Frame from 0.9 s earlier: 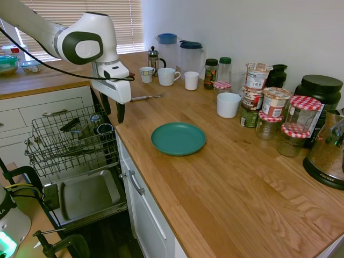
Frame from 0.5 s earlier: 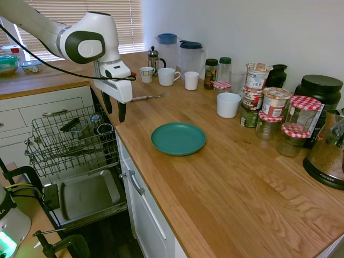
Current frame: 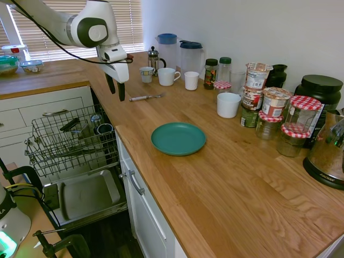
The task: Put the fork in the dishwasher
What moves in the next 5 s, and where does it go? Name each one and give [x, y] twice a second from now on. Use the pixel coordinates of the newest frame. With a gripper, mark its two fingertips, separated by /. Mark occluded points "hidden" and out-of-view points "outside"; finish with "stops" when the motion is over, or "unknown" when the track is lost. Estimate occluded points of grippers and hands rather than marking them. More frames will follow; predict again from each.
metal fork with light handle: [145, 98] [145, 98] [145, 98] [145, 98] [145, 98] [145, 98] [145, 98] [145, 97] [139, 93] [114, 87] [89, 88]
robot gripper: [113, 94]/[122, 101] [130, 86]/[136, 93] [140, 88]/[145, 95] [144, 91]/[149, 98] [144, 93]/[149, 100] [145, 95]/[149, 101] [145, 96]/[148, 100] [146, 97]/[147, 98] [141, 93]/[141, 95] [116, 88]/[117, 90] [89, 89]/[90, 90]

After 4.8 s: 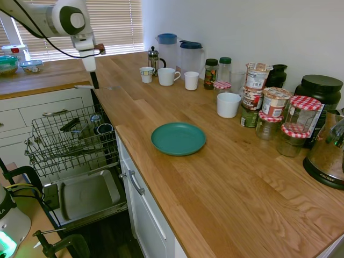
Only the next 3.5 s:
metal fork with light handle: [96, 87] [78, 91] [71, 110] [65, 129] [65, 135] [68, 144] [69, 147] [70, 150]
robot gripper: [96, 88]/[97, 89] [78, 91]/[79, 92] [71, 110]/[72, 111] [65, 129]/[66, 131] [65, 135]/[66, 137] [69, 144]/[69, 146] [70, 147]/[70, 149] [70, 149]/[71, 151]

